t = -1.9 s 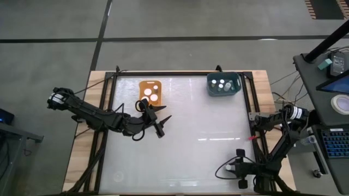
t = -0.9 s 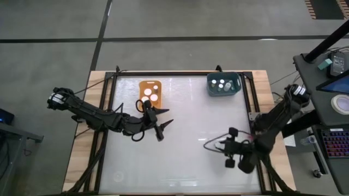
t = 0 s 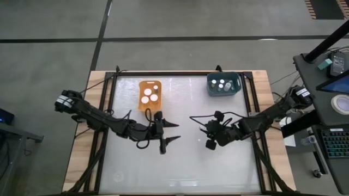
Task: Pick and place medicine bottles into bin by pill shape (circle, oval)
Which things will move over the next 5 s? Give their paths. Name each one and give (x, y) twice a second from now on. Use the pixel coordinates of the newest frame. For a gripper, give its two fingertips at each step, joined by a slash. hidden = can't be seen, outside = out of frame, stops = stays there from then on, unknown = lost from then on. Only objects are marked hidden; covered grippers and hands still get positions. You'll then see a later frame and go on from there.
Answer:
small white-capped medicine bottle: (203, 128) (201, 129) (201, 129) (201, 129) (201, 129) (201, 129) (201, 129) (200, 129) (196, 126) (192, 121) (170, 107)
robot's left gripper: (178, 125)/(180, 135) (188, 128)/(189, 137) (198, 125)/(200, 134) (201, 122)/(203, 131) (201, 122)/(203, 131) (201, 123)/(203, 131) (202, 124)/(203, 131) (202, 125)/(203, 129) (198, 122)/(198, 126) (194, 117)/(195, 122) (172, 104)/(174, 107)
robot's right gripper: (200, 130)/(201, 127) (199, 132)/(200, 128) (199, 132)/(199, 128) (198, 132)/(199, 128) (198, 132)/(199, 128) (198, 132)/(199, 128) (198, 132)/(199, 128) (198, 132)/(199, 128) (196, 130)/(197, 125) (194, 128)/(196, 122) (196, 125)/(199, 118)

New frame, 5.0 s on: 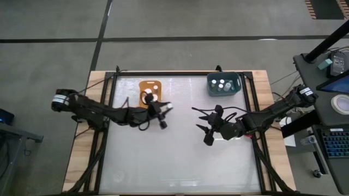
small white-capped medicine bottle: (170, 107) (160, 104) (153, 101) (154, 103) stops
robot's left gripper: (172, 104)/(174, 107) (155, 98)/(157, 101) (153, 98)/(155, 102) (154, 100)/(155, 104) (155, 101)/(156, 104) (154, 100)/(156, 105) (154, 98)/(156, 104) (155, 102)/(155, 108) (146, 110)/(147, 112) (141, 111)/(141, 112) (137, 112)/(137, 112)
robot's right gripper: (196, 125)/(199, 118) (195, 124)/(198, 117) (195, 123)/(198, 117) (195, 123)/(198, 117) (195, 123)/(198, 117) (195, 123)/(198, 117) (195, 123)/(198, 117) (197, 125)/(199, 118) (205, 119)/(205, 112) (214, 108)/(215, 102) (226, 108)/(228, 101)

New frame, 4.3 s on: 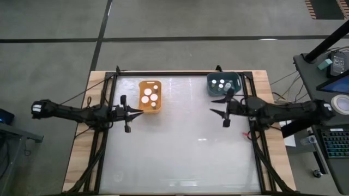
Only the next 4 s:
robot's right gripper: (210, 109)/(211, 102) (221, 108)/(222, 101) (226, 108)/(228, 101) stops

